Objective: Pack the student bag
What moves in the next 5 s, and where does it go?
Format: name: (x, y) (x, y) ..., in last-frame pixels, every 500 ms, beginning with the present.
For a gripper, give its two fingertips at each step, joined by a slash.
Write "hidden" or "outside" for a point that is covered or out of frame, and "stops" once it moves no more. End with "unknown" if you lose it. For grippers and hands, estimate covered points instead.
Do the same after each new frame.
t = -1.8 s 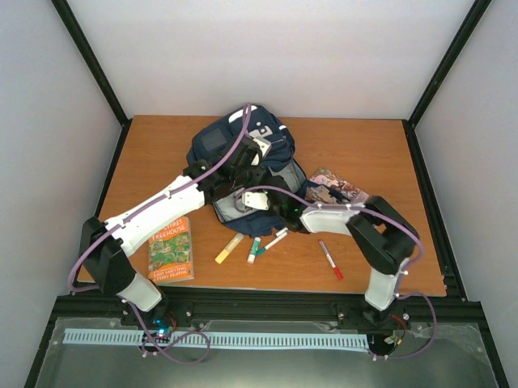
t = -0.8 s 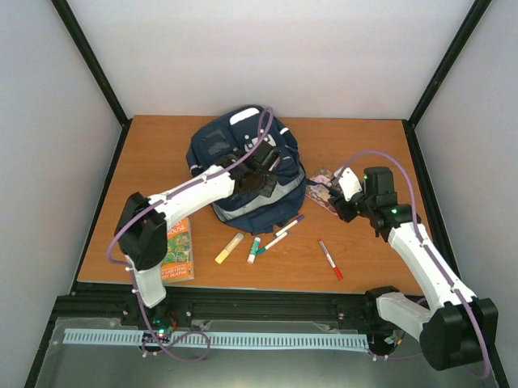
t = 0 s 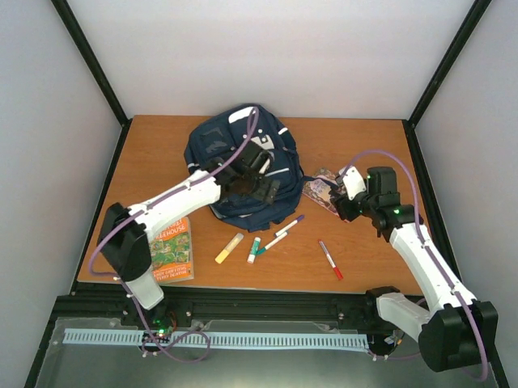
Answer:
pink illustrated book: (335, 194) (335, 194) (335, 194) (336, 195) (344, 207) (344, 211) (344, 213) (344, 212) (345, 211) (351, 210) (356, 209)
robot's left gripper: (247, 182)/(275, 192) (261, 175)/(290, 187) (290, 170)/(319, 178) (305, 208)/(328, 212) (301, 215)/(323, 216) (312, 212)/(333, 212) (317, 210)/(339, 210) (317, 209)/(338, 207) (324, 208)/(344, 202) (329, 209)/(343, 202) (335, 208)/(345, 201)
robot's right gripper: (331, 200)/(350, 188) (353, 180)/(371, 173) (350, 179)/(365, 174) (352, 190)/(360, 188) (358, 214)/(365, 211) (362, 207)/(370, 204) (358, 217)/(362, 216) (359, 215)/(361, 214) (360, 213)/(363, 212) (364, 210)/(366, 209) (367, 208)/(370, 208)

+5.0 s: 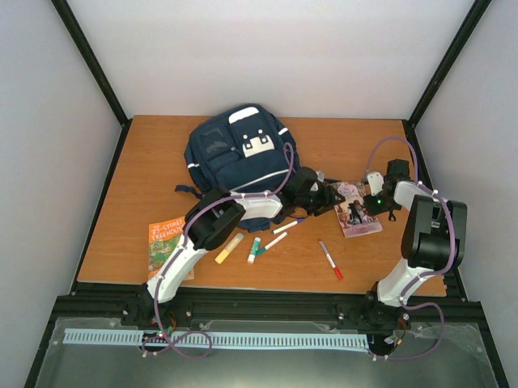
pink illustrated book: (356, 209) (359, 208) (359, 207) (368, 208) (369, 210) (368, 211) (367, 212) (365, 213) (363, 214) stops
robot's left gripper: (335, 208)/(345, 201) (338, 206)/(351, 199) (338, 210)/(353, 199) (348, 207)/(356, 201) (340, 216)/(352, 209) (336, 218)/(350, 211) (336, 217)/(351, 209) (335, 216)/(351, 209) (334, 216)/(349, 209) (338, 214)/(354, 206) (343, 206)/(356, 198)
robot's right gripper: (367, 208)/(370, 208) (370, 207)/(373, 206) (369, 207)/(371, 206) (370, 206)/(371, 206) (378, 209)/(382, 208) (379, 213)/(384, 212) (379, 214)/(382, 214) (380, 205)/(389, 204) (378, 209)/(383, 209) (377, 212)/(379, 211) (377, 211)/(379, 211)

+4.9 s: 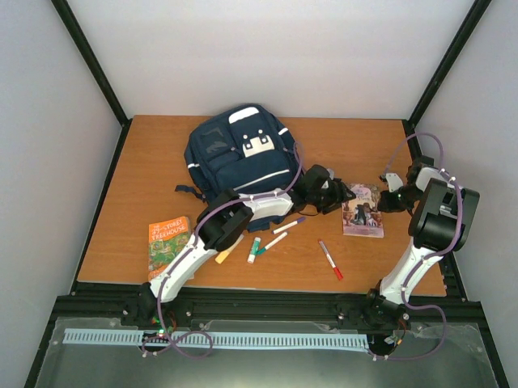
pink illustrated book: (362, 210) (362, 212) (356, 215) (342, 222) (333, 224) (333, 221) (334, 219) (333, 219) (327, 215) (303, 190) (287, 188)
robot's left gripper: (343, 207)/(356, 199) (344, 215)/(355, 209) (344, 204)/(357, 199) (310, 222)/(329, 215) (308, 227)/(327, 216) (328, 218)/(341, 210) (329, 217)/(339, 211) (328, 217)/(332, 214) (323, 212)/(323, 212) (303, 184)/(304, 184) (282, 185)/(282, 185)
robot's right gripper: (377, 211)/(379, 211) (375, 211)/(377, 211) (347, 215)/(349, 215) (344, 217)/(346, 216) (342, 217)/(344, 217) (342, 218)/(343, 218) (342, 218)/(343, 217) (342, 217)/(343, 217) (348, 213)/(354, 212) (349, 177)/(370, 166) (317, 189)/(318, 170)

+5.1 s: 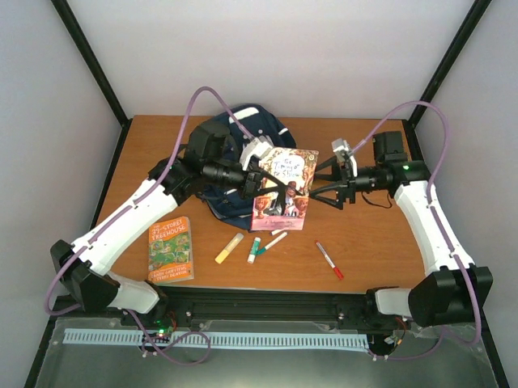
pink illustrated book: (284, 189) (284, 186) (283, 183) (309, 178) (332, 173) (333, 173) (333, 174) (334, 174) (329, 181) (295, 209) (285, 212)
robot's left gripper: (283, 186)/(283, 186) (279, 179)/(280, 179) (279, 176)/(280, 178) (243, 163)/(267, 172) (244, 180)/(260, 191) (252, 197)/(264, 209) (256, 201)/(266, 211) (261, 205)/(264, 208) (260, 183)/(260, 183) (254, 170)/(254, 170) (240, 152)/(240, 152)
robot's right gripper: (310, 194)/(309, 174) (301, 198)/(292, 181) (294, 184)/(294, 182) (323, 166)/(323, 166) (340, 174)/(340, 174) (340, 174)/(340, 174) (339, 175)/(340, 175) (340, 177)/(340, 177) (337, 181)/(337, 181) (302, 207)/(302, 207) (291, 209)/(291, 209)

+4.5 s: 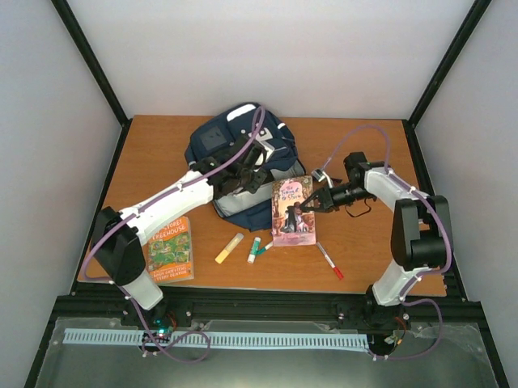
pink illustrated book: (293, 211) (284, 212) (272, 204) (260, 196) (255, 192) (255, 192) (253, 190) (251, 182) (248, 179) stops
robot's left gripper: (254, 170)/(254, 170) (239, 152)/(239, 152) (240, 152)/(240, 152) (241, 153)/(241, 153) (240, 153)/(240, 153) (237, 151)/(237, 151) stops
robot's right gripper: (301, 207)/(301, 207) (290, 208)/(291, 208) (271, 203)/(271, 203) (264, 188)/(264, 188) (260, 190)/(269, 194) (269, 198)/(280, 197) (272, 226)/(282, 212) (272, 212)/(280, 200) (267, 193)/(275, 182) (268, 199)/(276, 184) (265, 206)/(273, 191)

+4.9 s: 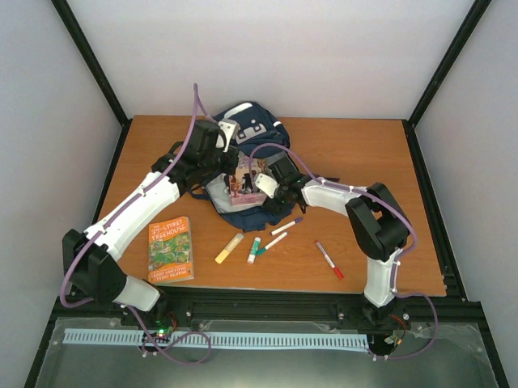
pink illustrated book: (247, 179) (244, 172) (242, 169) (241, 168) (243, 167) hidden hidden hidden hidden hidden hidden
orange and green book: (171, 250) (171, 250) (171, 250) (171, 250) (171, 250) (171, 250) (171, 250) (171, 250) (171, 250) (171, 245) (174, 230)
robot's left gripper: (235, 151)/(235, 151) (235, 151)/(235, 151) (234, 151)/(234, 151) (233, 151)/(233, 151) (233, 152)/(233, 152) (245, 180)/(248, 180) (212, 190)/(237, 192) (154, 216)/(184, 206) (141, 218)/(163, 197) (134, 226)/(152, 203) (146, 240)/(161, 217)
robot's right gripper: (265, 208)/(273, 192) (264, 191)/(271, 179) (266, 186)/(273, 174) (264, 185)/(272, 173) (276, 207)/(285, 191) (283, 219)/(294, 200) (283, 221)/(293, 201) (239, 220)/(246, 203) (201, 277)/(200, 257) (187, 278)/(186, 257) (204, 238)/(207, 223)

